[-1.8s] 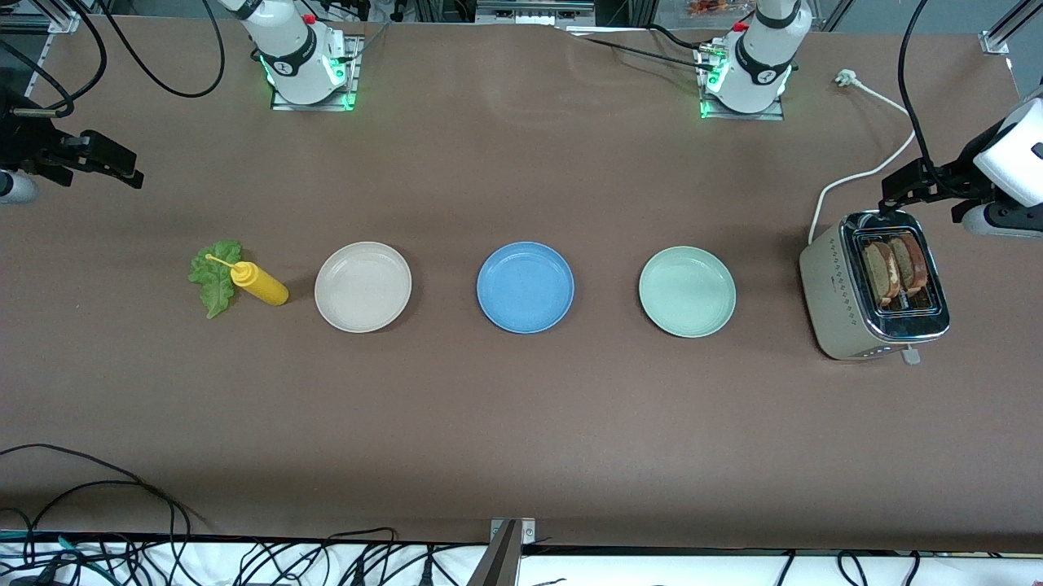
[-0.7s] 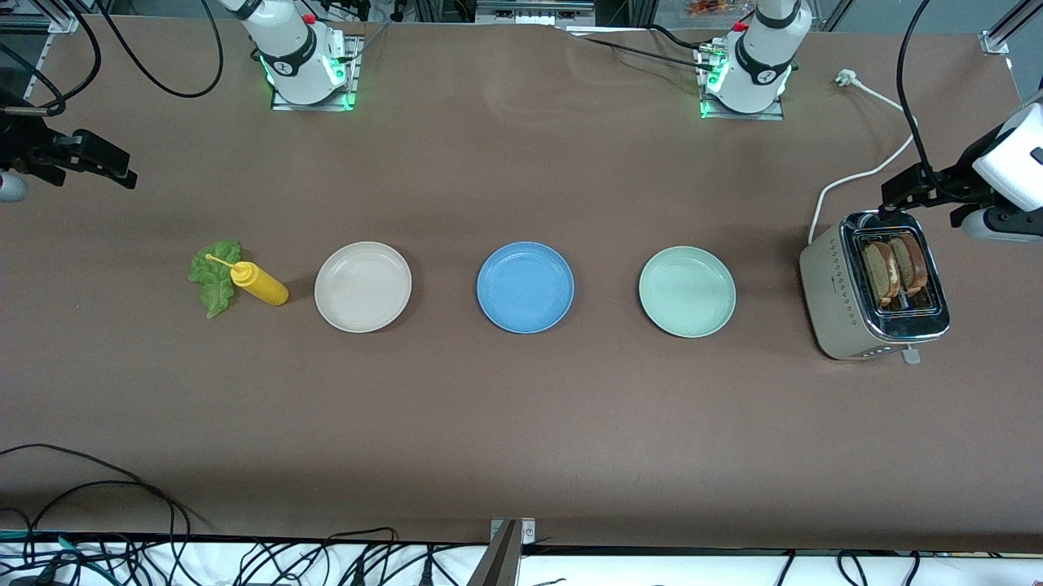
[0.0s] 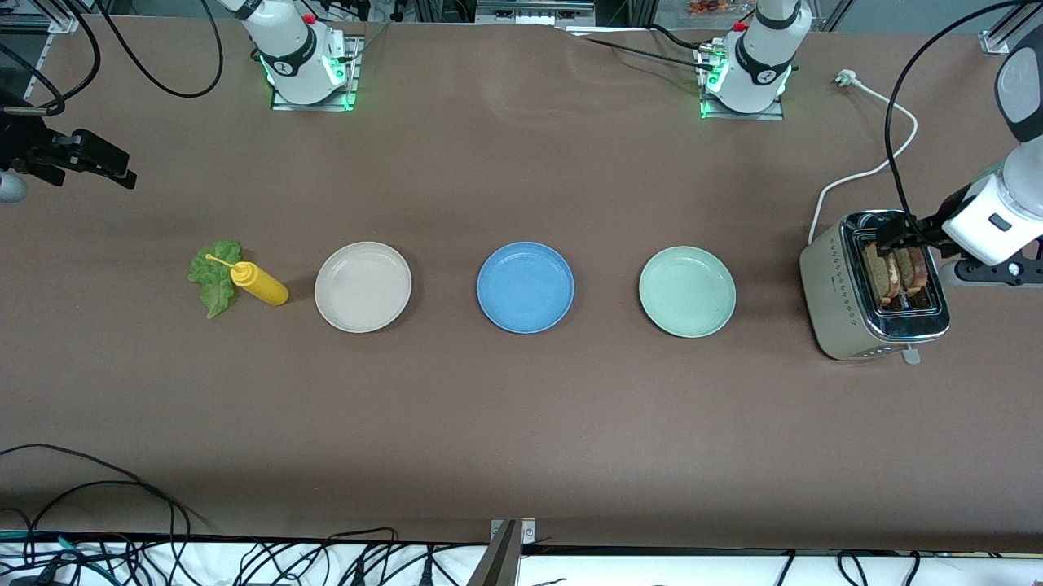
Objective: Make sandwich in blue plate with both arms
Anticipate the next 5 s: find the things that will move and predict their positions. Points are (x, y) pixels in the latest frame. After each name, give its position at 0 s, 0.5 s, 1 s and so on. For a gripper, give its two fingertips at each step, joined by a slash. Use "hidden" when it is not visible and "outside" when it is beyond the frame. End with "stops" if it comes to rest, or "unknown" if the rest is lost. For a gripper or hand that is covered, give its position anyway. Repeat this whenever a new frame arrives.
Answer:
bread slice: (877, 275) (877, 275) (877, 275) (877, 275) (881, 276) (899, 279) (892, 280) (789, 273) (687, 260) (620, 251) (562, 255)
robot's left gripper: (881, 250)/(941, 252) (879, 271)/(930, 270) (866, 278)/(908, 276) (874, 278)/(891, 277) (884, 278)/(889, 278) (912, 278)/(917, 278) (923, 272)/(929, 272) (814, 263)/(819, 264) (689, 240)/(694, 240) (627, 229)/(632, 230) (564, 239)/(568, 240)

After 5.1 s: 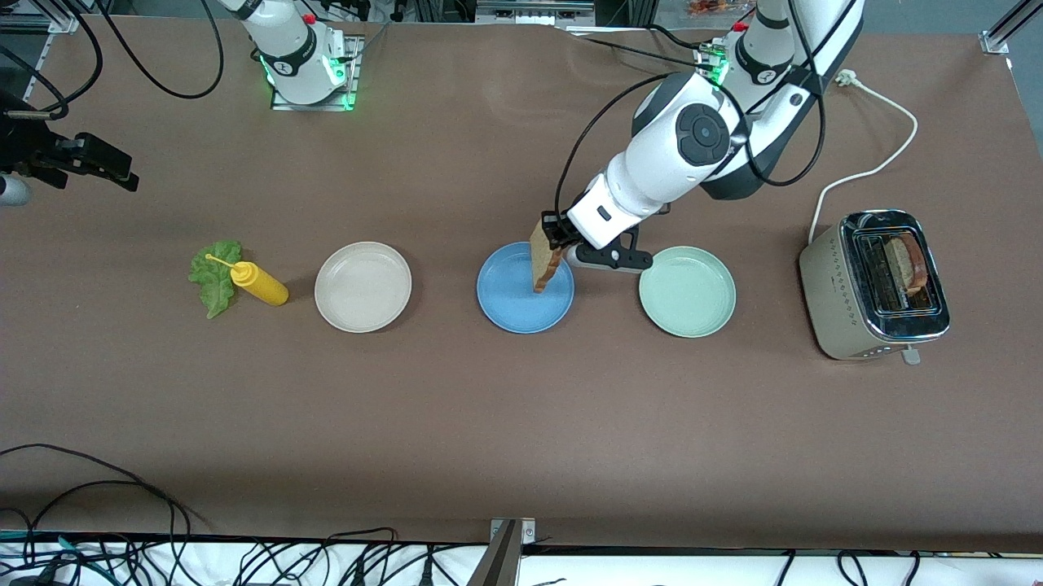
bread slice: (546, 257) (528, 274) (515, 280) (510, 277) (510, 276) (518, 279) stops
robot's left gripper: (551, 244)/(555, 244) (526, 266)/(529, 267) (525, 275)/(529, 275) (514, 266)/(518, 267) (509, 266)/(528, 269) (520, 256)/(561, 263) (572, 252)/(619, 258) (647, 254)/(701, 253) (734, 261)/(791, 260) (835, 250)/(896, 249) (897, 247)/(957, 244)
robot's right gripper: (66, 182)/(132, 185) (66, 182)/(132, 185) (66, 183)/(132, 185) (62, 182)/(128, 185) (63, 182)/(129, 185) (65, 182)/(131, 185) (66, 182)/(131, 185) (71, 183)/(136, 185) (78, 185)/(142, 187) (87, 188)/(149, 187) (98, 221)/(150, 220)

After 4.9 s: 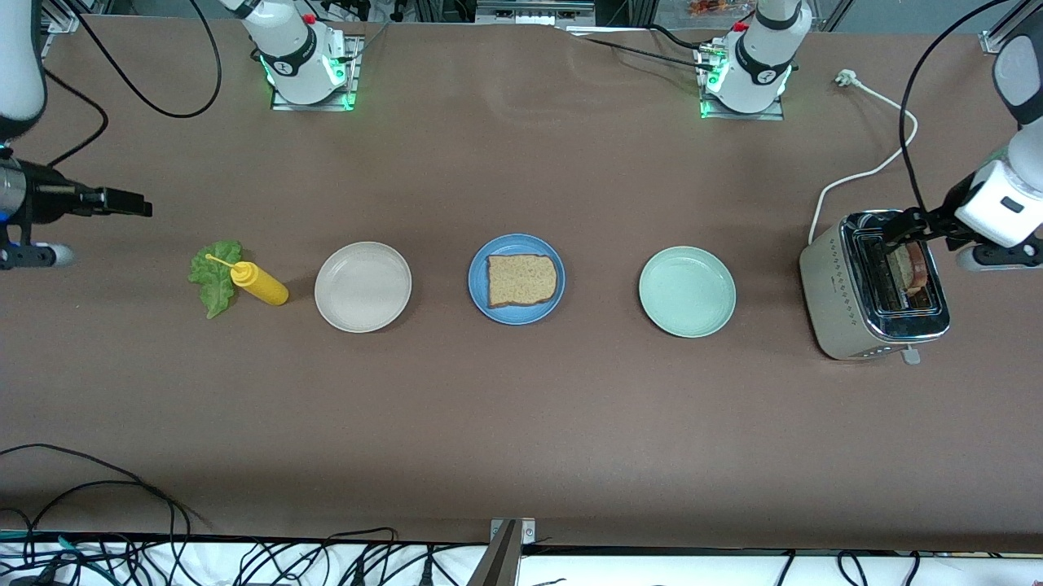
green lettuce leaf: (215, 277) (215, 277) (215, 277) (211, 278) (200, 278) (193, 262) (250, 253) (364, 259) (469, 268) (516, 269) (518, 270)
robot's left gripper: (886, 248)/(946, 245) (904, 253)/(961, 247) (898, 265)/(950, 258) (908, 269)/(965, 262) (918, 259)/(984, 256) (918, 217)/(991, 220) (912, 186)/(983, 190) (909, 192)/(979, 195) (908, 194)/(976, 197) (900, 195)/(969, 199) (896, 195)/(964, 200)
robot's right gripper: (91, 210)/(147, 210) (117, 258)/(157, 252) (176, 291)/(203, 278) (205, 284)/(214, 277) (197, 278)/(198, 277) (166, 251)/(167, 250) (215, 236)/(216, 235) (357, 260)/(359, 259) (485, 265)/(487, 264) (516, 271)/(518, 271) (512, 273)/(521, 270)

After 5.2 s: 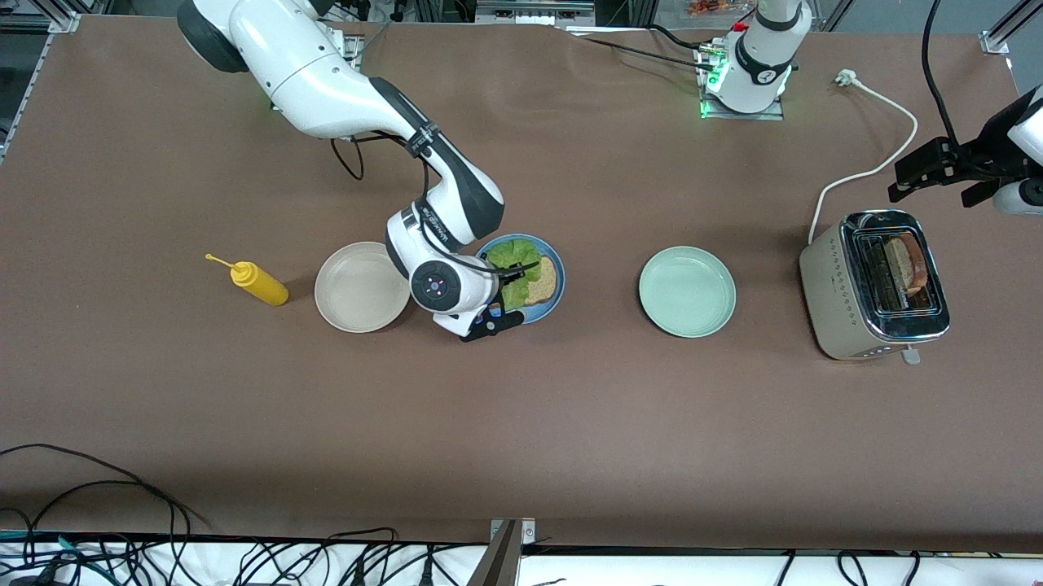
yellow mustard bottle: (258, 282) (258, 282) (258, 282) hidden (258, 282) (258, 282) (258, 282) (259, 281) (260, 280) (264, 280) (292, 278)
robot's right gripper: (488, 285)/(511, 277) (452, 299)/(492, 280) (390, 292)/(438, 274) (292, 310)/(340, 282) (213, 315)/(249, 281) (196, 327)/(210, 284) (206, 333)/(205, 288) (253, 323)/(248, 281) (265, 307)/(258, 267) (279, 288)/(275, 272) (297, 279)/(295, 273)

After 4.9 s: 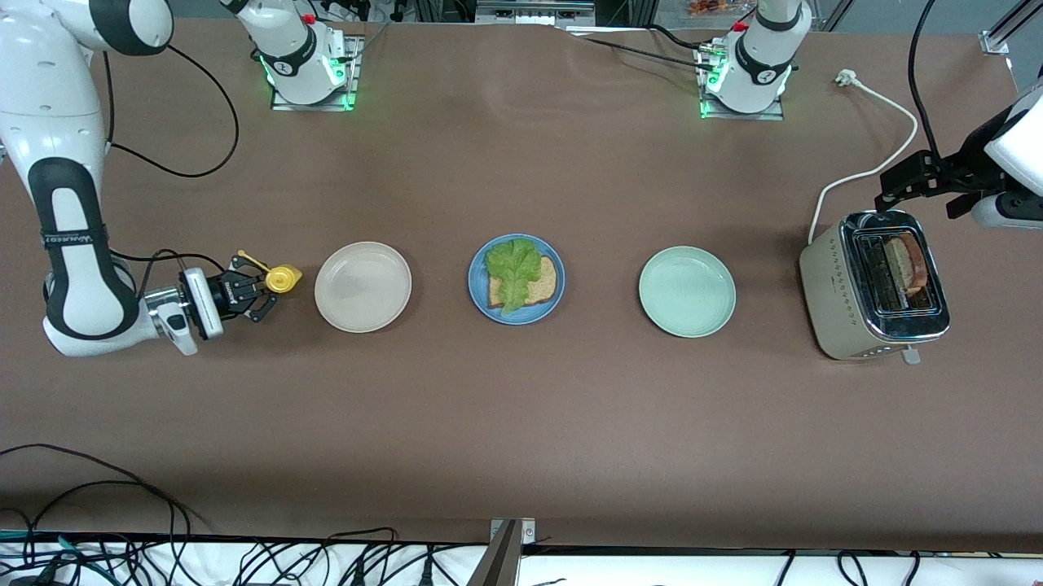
yellow mustard bottle: (279, 278) (327, 278) (375, 278) (387, 268) (409, 267) (442, 261) (449, 258) (444, 256) (420, 262) (414, 273) (391, 281)
robot's left gripper: (879, 205)/(946, 211) (902, 197)/(971, 201) (899, 195)/(968, 199) (894, 192)/(962, 197) (895, 191)/(963, 195) (896, 190)/(962, 192) (893, 192)/(959, 195) (887, 190)/(952, 193) (889, 194)/(953, 196) (912, 213)/(973, 212) (910, 245)/(961, 241)
robot's right gripper: (295, 279)/(293, 273) (307, 283)/(307, 276) (365, 282)/(367, 275) (398, 277)/(400, 271) (411, 284)/(411, 277) (449, 274)/(448, 268) (452, 272)/(449, 267) (448, 269)/(446, 264) (424, 274)/(424, 268) (415, 275)/(418, 268) (388, 280)/(390, 271)

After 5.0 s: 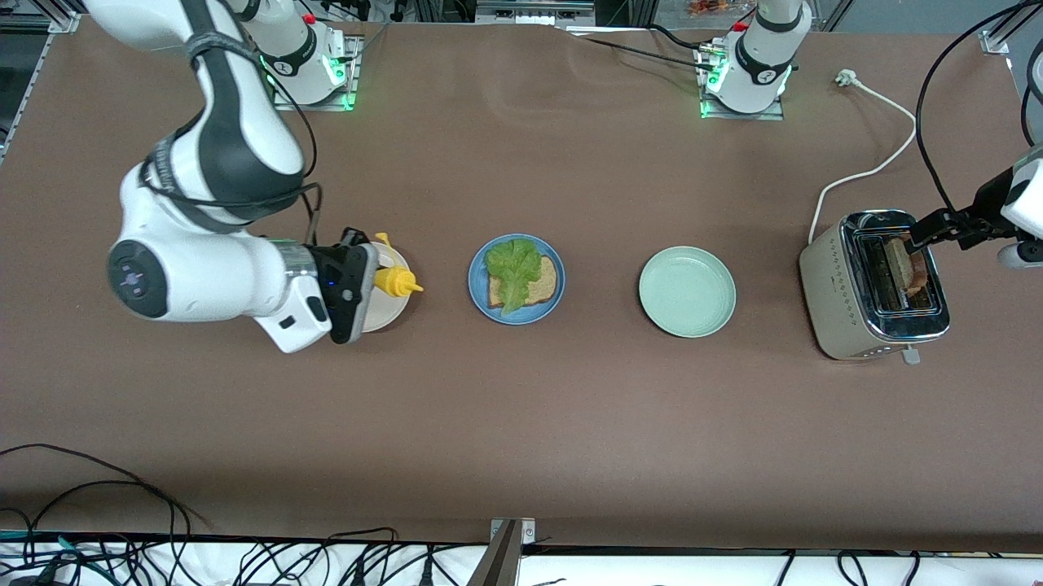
bread slice: (903, 267) (903, 267) (903, 267) (903, 267) (914, 268) (909, 271) (848, 273) (767, 272) (639, 254) (562, 257) (519, 264)
yellow mustard bottle: (388, 282) (346, 281) (303, 280) (272, 278) (282, 274) (283, 271) stops
robot's left gripper: (910, 248)/(960, 244) (914, 262)/(951, 258) (906, 268)/(939, 264) (904, 269)/(931, 265) (919, 270)/(926, 269) (960, 263)/(967, 262) (930, 257)/(937, 257) (771, 250)/(777, 251) (639, 228)/(644, 229) (568, 238)/(572, 239) (520, 253)/(524, 254)
robot's right gripper: (383, 279)/(385, 271) (328, 269)/(327, 261) (293, 276)/(290, 270) (287, 278)/(284, 273) (297, 274)/(294, 269) (298, 270)/(294, 263) (293, 268)/(286, 256) (275, 289)/(255, 252) (239, 308)/(220, 266) (215, 314)/(210, 274) (144, 329)/(166, 294)

